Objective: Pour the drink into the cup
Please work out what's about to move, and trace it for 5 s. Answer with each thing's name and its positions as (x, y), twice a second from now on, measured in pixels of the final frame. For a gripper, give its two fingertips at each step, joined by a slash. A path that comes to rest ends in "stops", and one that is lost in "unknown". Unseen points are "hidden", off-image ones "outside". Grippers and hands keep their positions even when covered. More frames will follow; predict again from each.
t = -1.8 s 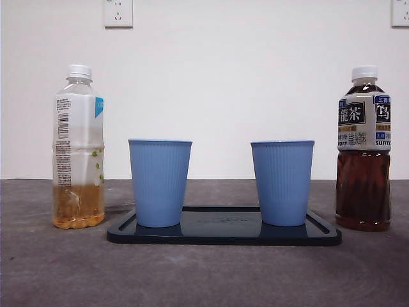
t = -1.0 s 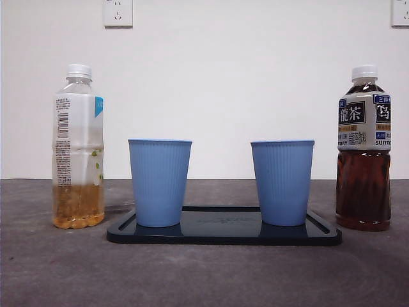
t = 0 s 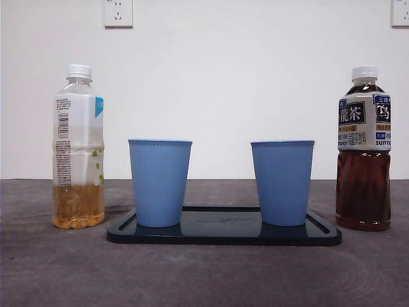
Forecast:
dark oolong tea bottle: (364, 150) (364, 150) (364, 150) (364, 150) (364, 150) (364, 150) (367, 150) (377, 146) (381, 102) (384, 65) (377, 77)
right gripper: outside outside outside outside (357, 139)/(406, 153) (342, 148)/(388, 159) (341, 150)/(371, 157) (351, 147)/(373, 152) (357, 108)/(377, 113) (378, 83)/(390, 88) (378, 99)/(387, 99)

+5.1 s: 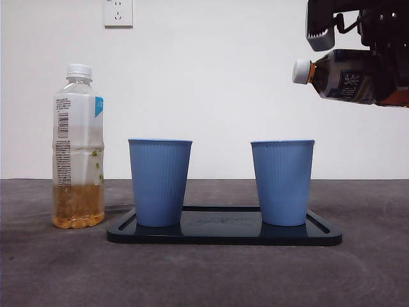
dark oolong tea bottle: (376, 79) (374, 86) (373, 92) (373, 94) (370, 82) (365, 117) (357, 146) (357, 150) (363, 150) stops
left gripper: outside outside outside outside outside outside outside outside (36, 59)/(0, 83) (75, 120)/(27, 138) (106, 164)/(57, 175)
right gripper: (378, 102)/(387, 100) (376, 110)/(385, 106) (377, 115)/(386, 111) (377, 116)/(386, 112) (354, 93)/(369, 96) (341, 121)/(359, 124) (333, 149)/(352, 151) (327, 152)/(353, 155) (347, 151)/(395, 156) (364, 106)/(408, 134) (368, 74)/(408, 118)

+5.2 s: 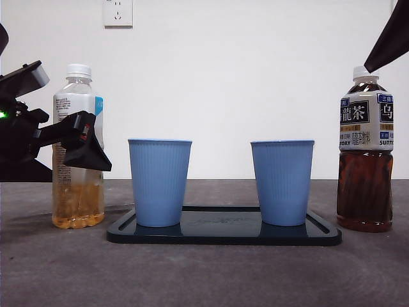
white-labelled bottle of amber drink: (79, 149) (69, 144) (48, 115) (42, 73) (43, 80) (51, 92) (54, 91) (56, 91) (63, 81) (70, 57) (69, 87)
left gripper: (111, 169)/(66, 178) (91, 164)/(66, 168) (53, 139)/(33, 137) (33, 96)/(18, 94) (31, 101)/(18, 98) (38, 111)/(26, 107) (42, 109)/(29, 106) (44, 110)/(31, 106) (57, 103)/(40, 99) (83, 84)/(58, 79) (88, 110)/(62, 111)
right gripper: (367, 71)/(408, 115) (365, 67)/(407, 112) (356, 45)/(398, 98) (352, 25)/(384, 89) (348, 0)/(363, 74) (345, 0)/(360, 71) (345, 0)/(360, 70) (345, 0)/(359, 69) (345, 0)/(359, 70) (345, 0)/(360, 72) (345, 0)/(362, 74)

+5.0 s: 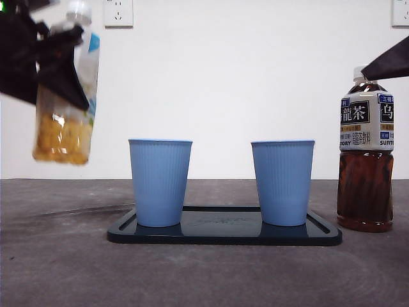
white-labelled bottle of amber drink: (69, 86) (74, 113) (80, 142) (80, 147) (78, 149) stops
left gripper: (88, 109)/(62, 110) (95, 136)/(69, 138) (101, 163)/(75, 166) (103, 168)/(72, 172) (104, 173)/(60, 179) (102, 179)/(46, 190) (67, 126)/(3, 143) (18, 60)/(3, 71) (9, 58)/(1, 67) outside outside
right gripper: (345, 0)/(362, 74) (345, 0)/(364, 76) (345, 0)/(367, 78) (344, 0)/(368, 80) (343, 2)/(369, 80) (341, 6)/(371, 82) (346, 47)/(394, 93) (352, 97)/(376, 115) (352, 95)/(360, 104) (351, 94)/(357, 101) (351, 94)/(357, 101)

